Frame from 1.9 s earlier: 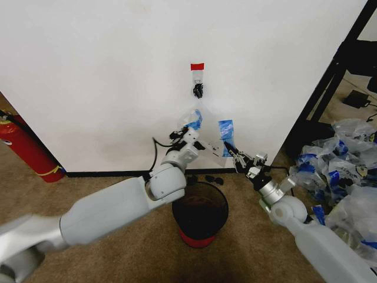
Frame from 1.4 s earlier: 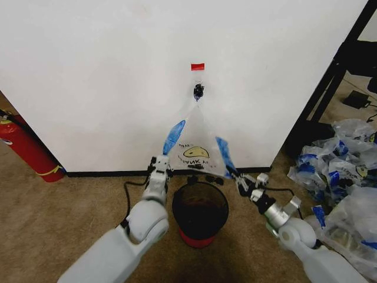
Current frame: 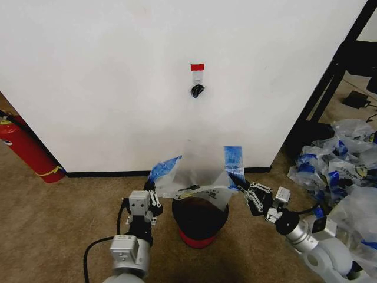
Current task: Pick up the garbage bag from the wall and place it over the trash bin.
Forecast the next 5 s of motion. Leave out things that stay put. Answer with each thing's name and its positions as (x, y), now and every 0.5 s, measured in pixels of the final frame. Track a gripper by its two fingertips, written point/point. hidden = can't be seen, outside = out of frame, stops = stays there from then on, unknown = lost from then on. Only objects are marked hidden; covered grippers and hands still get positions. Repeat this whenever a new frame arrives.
clear plastic garbage bag with blue handles: (197, 177) (203, 193) (204, 201) (203, 203) (202, 205) (200, 202) (197, 198) (195, 198) (194, 214) (196, 221) (198, 223)
robot's left gripper: (151, 179)/(151, 179) (160, 198)/(160, 198) (151, 194)/(151, 194) (158, 207)/(159, 207) (166, 212)/(166, 212) (155, 192)/(155, 192) (145, 182)/(145, 182) (142, 195)/(142, 195) (151, 211)/(151, 211) (152, 219)/(152, 219) (154, 223)/(154, 223)
robot's right gripper: (234, 176)/(234, 176) (228, 200)/(228, 201) (231, 203)/(231, 203) (233, 196)/(233, 196) (228, 221)/(228, 221) (228, 214)/(228, 215) (233, 195)/(233, 195) (227, 210)/(227, 211) (228, 245)/(228, 245) (237, 249)/(237, 249) (242, 231)/(242, 232)

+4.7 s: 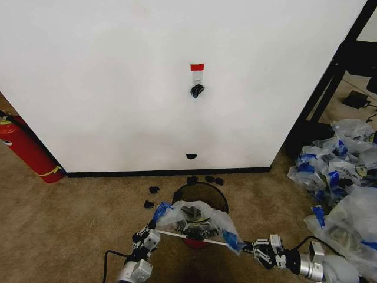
clear plastic garbage bag with blue handles: (197, 223) (199, 222) (200, 221) (201, 221) (201, 224) (200, 225) (200, 225) (200, 225) (204, 225) (220, 218) (216, 213)
black mesh trash bin with red base: (200, 213) (200, 213) (199, 213) (199, 213) (199, 213) (199, 213) (199, 213) (199, 214) (202, 213) (206, 210) (195, 207)
robot's left gripper: (152, 219)/(152, 219) (155, 226)/(155, 226) (155, 223)/(156, 223) (157, 223)/(160, 224) (147, 228)/(160, 240) (157, 184)/(177, 204) (178, 170)/(195, 184) (183, 179)/(198, 192) (188, 186)/(196, 192) (186, 190)/(187, 190) (169, 190)/(170, 190)
robot's right gripper: (238, 240)/(238, 241) (242, 232)/(242, 232) (244, 213)/(244, 213) (242, 215)/(240, 216) (261, 228)/(259, 245) (272, 160)/(258, 172) (269, 160)/(253, 173) (270, 163)/(254, 175) (270, 165)/(254, 178) (268, 167)/(252, 180) (269, 169)/(253, 181)

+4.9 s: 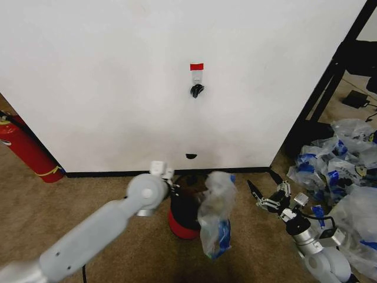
clear plastic garbage bag with blue handles: (217, 213) (215, 212) (218, 220) (214, 219) (214, 219) (214, 219) (214, 219) (213, 218) (211, 215) (206, 211) (202, 207)
black mesh trash bin with red base: (195, 205) (193, 214) (196, 217) (192, 216) stops
robot's left gripper: (175, 188)/(176, 188) (169, 206)/(170, 206) (172, 210)/(174, 210) (157, 191)/(172, 190) (182, 182)/(208, 189) (219, 184)/(243, 195) (206, 186)/(225, 199) (201, 193)/(211, 198) (196, 201)/(196, 201) (181, 201)/(181, 201) (179, 203)/(179, 203)
robot's right gripper: (268, 169)/(252, 181) (267, 170)/(251, 182) (271, 176)/(254, 191) (268, 175)/(252, 191) (313, 161)/(288, 162) (309, 173)/(285, 173) (306, 175)/(283, 175) (295, 179)/(272, 180) (281, 184)/(260, 186) (247, 194)/(235, 198) (228, 196)/(216, 199)

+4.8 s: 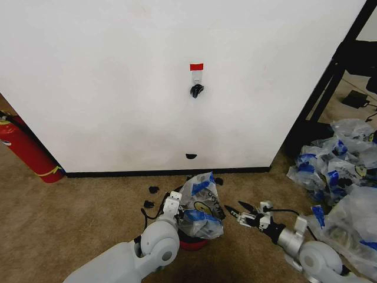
clear plastic garbage bag with blue handles: (200, 207) (205, 208) (205, 208) (205, 210) (205, 210) (206, 208) (209, 211) (210, 209) (220, 206) (228, 205) (224, 208)
black mesh trash bin with red base: (192, 216) (192, 216) (192, 216) (194, 217) (193, 212) (199, 212) (217, 222) (220, 215) (227, 210) (232, 206) (229, 204)
robot's left gripper: (176, 202)/(176, 202) (183, 203)/(183, 203) (184, 202)/(184, 202) (184, 203)/(184, 203) (187, 204)/(188, 205) (176, 193)/(176, 193) (167, 194)/(167, 194) (164, 196)/(171, 198) (178, 187)/(197, 201) (185, 175)/(209, 195) (189, 168)/(207, 190)
robot's right gripper: (238, 202)/(226, 206) (221, 196)/(206, 197) (214, 203)/(199, 206) (215, 209)/(206, 209) (207, 209)/(207, 209) (224, 205)/(224, 205) (239, 210)/(239, 210) (244, 201)/(244, 201) (254, 195)/(254, 195) (261, 191)/(261, 191) (250, 184)/(250, 184)

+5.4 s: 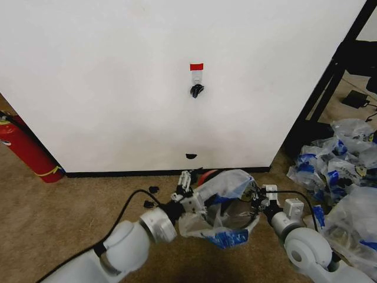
clear plastic garbage bag with blue handles: (221, 209) (219, 211) (218, 212) (218, 213) (218, 213) (219, 214) (224, 215) (222, 214) (220, 207) (219, 203) (220, 199)
black mesh trash bin with red base: (225, 201) (225, 203) (225, 205) (225, 206) (225, 206) (225, 206) (223, 209) (215, 211) (213, 203) (213, 198) (217, 194)
robot's left gripper: (202, 171)/(215, 196) (220, 188)/(225, 208) (225, 198)/(226, 204) (224, 198)/(225, 203) (221, 193)/(222, 203) (222, 197)/(222, 197) (211, 177)/(211, 177) (199, 180)/(199, 180) (195, 176)/(195, 176) (193, 169)/(199, 173) (180, 155)/(197, 164)
robot's right gripper: (251, 186)/(251, 186) (250, 192)/(250, 192) (248, 193)/(248, 193) (247, 193)/(247, 193) (247, 192)/(247, 192) (248, 192)/(248, 192) (242, 186)/(242, 186) (233, 185)/(233, 185) (239, 178)/(239, 178) (235, 180)/(235, 180) (243, 184)/(243, 184)

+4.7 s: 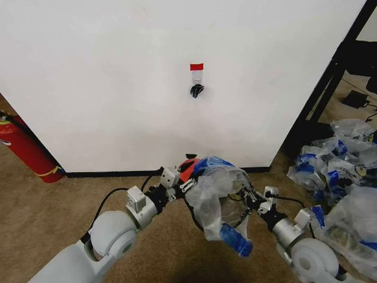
clear plastic garbage bag with blue handles: (219, 202) (220, 198) (225, 193) (221, 192) (218, 190) (219, 187) (218, 185) (217, 183) (219, 185) (219, 184) (216, 181)
black mesh trash bin with red base: (213, 196) (219, 193) (225, 190) (223, 190) (221, 186) (224, 180) (224, 180) (223, 179) (224, 179) (226, 175) (221, 176)
robot's left gripper: (192, 163)/(202, 170) (161, 150)/(184, 157) (173, 190)/(201, 195) (184, 197)/(210, 202) (184, 209)/(208, 212) (191, 209)/(206, 212) (183, 202)/(190, 205) (188, 207)/(188, 208) (180, 202)/(181, 202) (178, 199)/(178, 199) (170, 184)/(170, 184)
robot's right gripper: (239, 181)/(239, 181) (245, 187)/(245, 187) (258, 188)/(258, 188) (246, 191)/(246, 191) (247, 183)/(247, 183) (249, 179)/(249, 179) (249, 180)/(249, 180) (249, 179)/(249, 179) (250, 181)/(250, 181) (247, 179)/(247, 179) (243, 180)/(243, 180)

